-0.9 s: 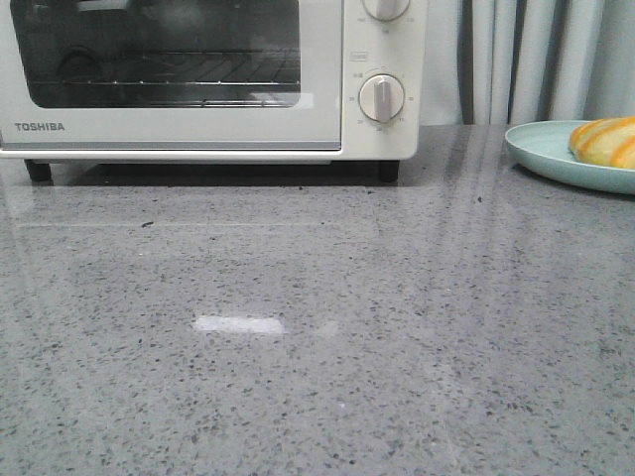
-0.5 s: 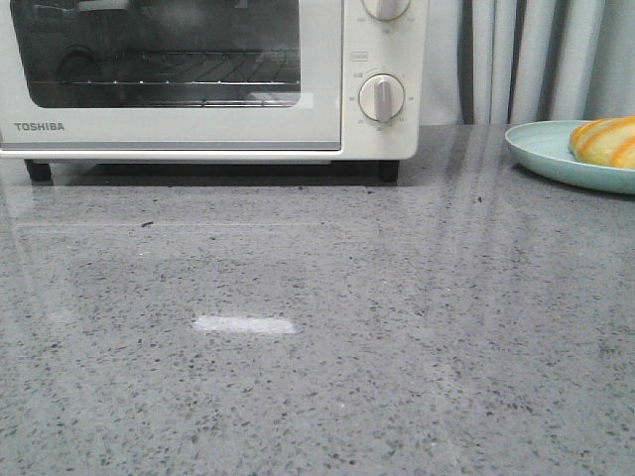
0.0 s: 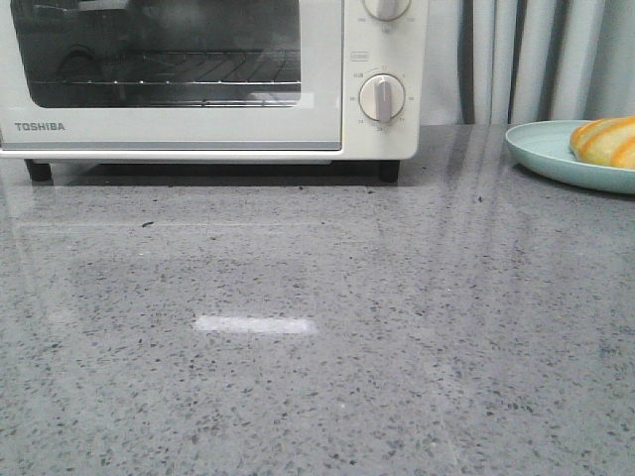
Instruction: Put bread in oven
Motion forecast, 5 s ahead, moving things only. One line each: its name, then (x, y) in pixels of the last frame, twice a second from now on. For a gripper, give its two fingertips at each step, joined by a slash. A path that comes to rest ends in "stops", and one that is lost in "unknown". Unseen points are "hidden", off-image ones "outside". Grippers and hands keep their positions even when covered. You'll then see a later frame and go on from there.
toaster oven door: (171, 69) (171, 69) (171, 69) (171, 69) (171, 69) (167, 108) (163, 147) (162, 171) (164, 190) stops
golden croissant: (621, 143) (621, 143) (621, 143) (621, 143) (621, 143) (621, 143) (621, 143) (621, 143) (623, 142) (583, 35) (389, 26)
wire oven rack: (181, 68) (181, 68) (181, 68) (181, 68) (181, 68) (180, 71) (180, 74) (179, 77) (175, 87) stops
left gripper: outside outside outside outside outside outside (97, 164)/(85, 188) (67, 90)/(55, 117) outside outside outside
right gripper: outside outside outside outside outside outside outside outside (608, 160)/(633, 145) (588, 40)/(612, 31) (410, 37)/(429, 25)

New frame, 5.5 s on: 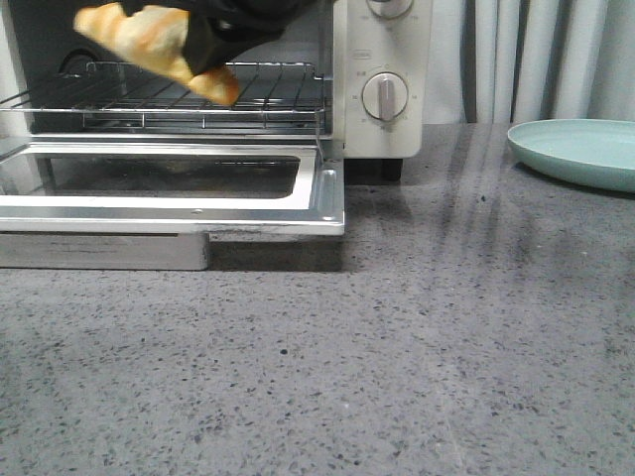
golden croissant: (158, 49) (175, 67) stops
right gripper: (192, 71)/(206, 54) (195, 62)/(264, 59) outside outside outside outside outside outside outside outside outside

